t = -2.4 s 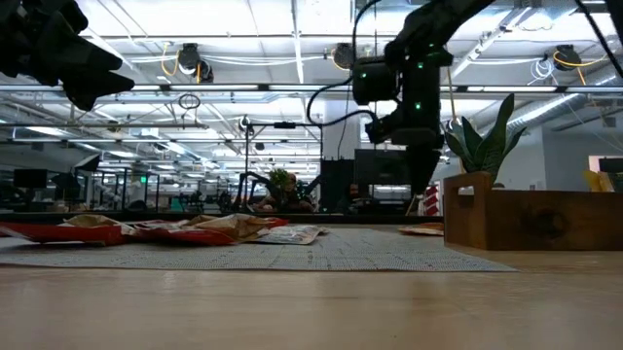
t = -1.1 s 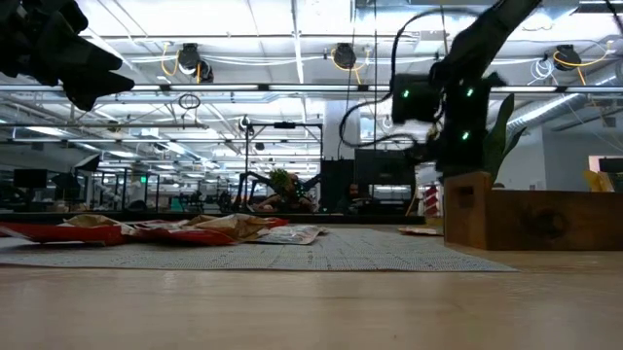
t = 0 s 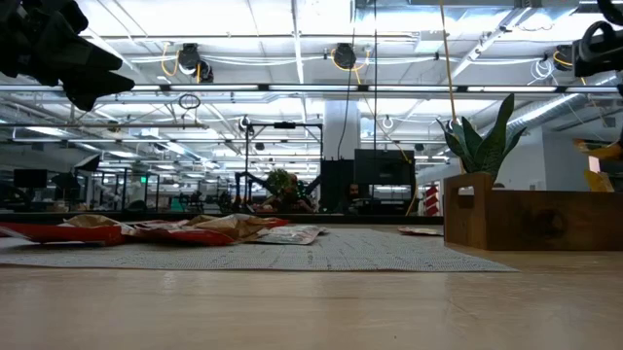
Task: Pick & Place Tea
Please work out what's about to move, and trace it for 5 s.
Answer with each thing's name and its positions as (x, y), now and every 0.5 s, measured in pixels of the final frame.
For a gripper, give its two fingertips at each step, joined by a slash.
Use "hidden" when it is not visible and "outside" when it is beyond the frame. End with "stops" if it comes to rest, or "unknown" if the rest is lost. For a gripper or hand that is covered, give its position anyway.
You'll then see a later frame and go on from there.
orange and red tea packet: (601, 149) (605, 168) (609, 184) (609, 184) (611, 186) (611, 186) (613, 182) stops
yellow tea packet: (600, 189) (602, 188) (604, 188) (601, 191) (600, 192) (601, 191) (603, 190) (604, 188) hidden hidden (611, 182)
robot's right gripper: (621, 153)/(620, 152) outside outside outside outside outside outside outside outside outside (515, 119)/(515, 119)

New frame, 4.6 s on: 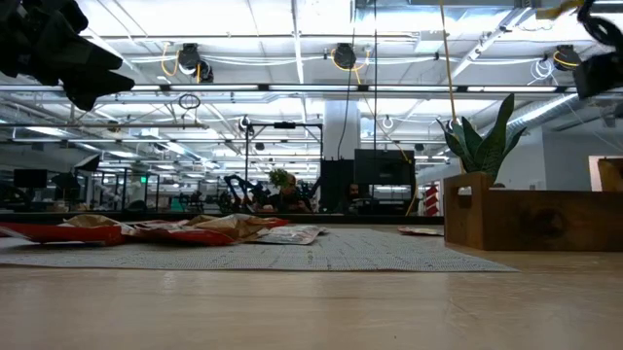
orange and red tea packet: (422, 231) (422, 231) (422, 231) (422, 231) (423, 231) (426, 230) (418, 230) (407, 210) (432, 165) (551, 136) hidden
robot's right gripper: outside (489, 113)/(489, 113) (415, 174)/(412, 172) (413, 243)/(408, 235) (424, 246)/(423, 244) (405, 213)/(403, 211) (438, 238)/(434, 234) (434, 243)/(433, 242) (429, 156)/(428, 155) (584, 140)/(581, 139) outside

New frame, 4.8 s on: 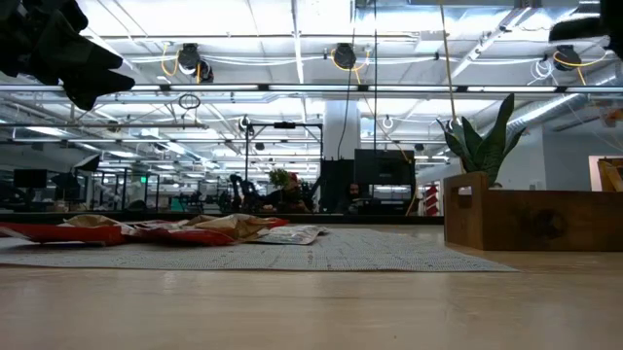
orange and red tea packet: hidden (621, 149) (619, 175) (620, 177) (620, 178) (621, 179) hidden hidden hidden hidden hidden
robot's right gripper: outside outside outside outside outside outside outside (600, 119)/(590, 114) outside outside outside

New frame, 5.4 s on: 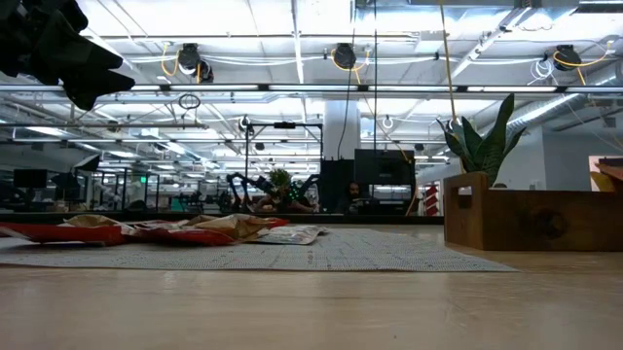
robot's right gripper: outside outside outside (611, 166)/(585, 164) outside/(608, 185) (619, 172)/(607, 174) outside outside outside outside outside

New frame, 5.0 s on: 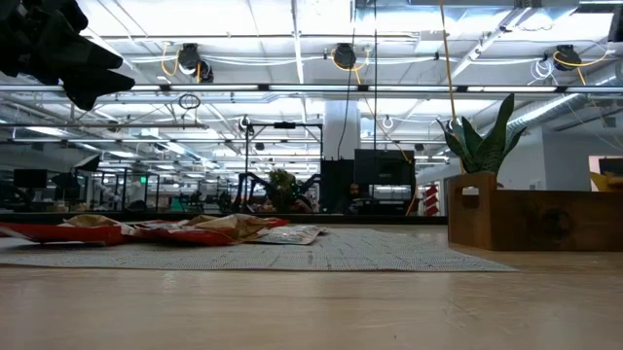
orange and red tea packet: (615, 189) (614, 189) (608, 189) (603, 190) stops
yellow tea packet: (605, 189) (605, 189) (599, 189) (593, 190) stops
robot's right gripper: outside outside outside outside (621, 161)/(621, 161) (567, 142)/(567, 142) outside outside outside (547, 90)/(547, 90) (525, 87)/(525, 87)

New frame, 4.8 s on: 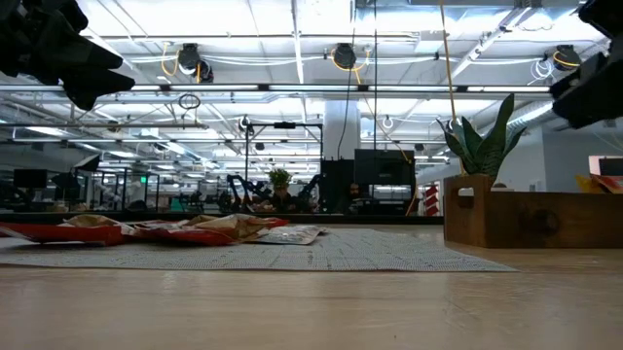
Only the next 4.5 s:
wooden box: (541, 216) (541, 216) (541, 216) (541, 216) (541, 216) (541, 216) (541, 216) (541, 216) (540, 216) (528, 215)
robot's right gripper: (552, 105)/(552, 105) (470, 103)/(470, 103) (481, 95)/(481, 95) (505, 108)/(505, 108) (505, 111)/(505, 111) (495, 113)/(495, 113) outside outside outside outside

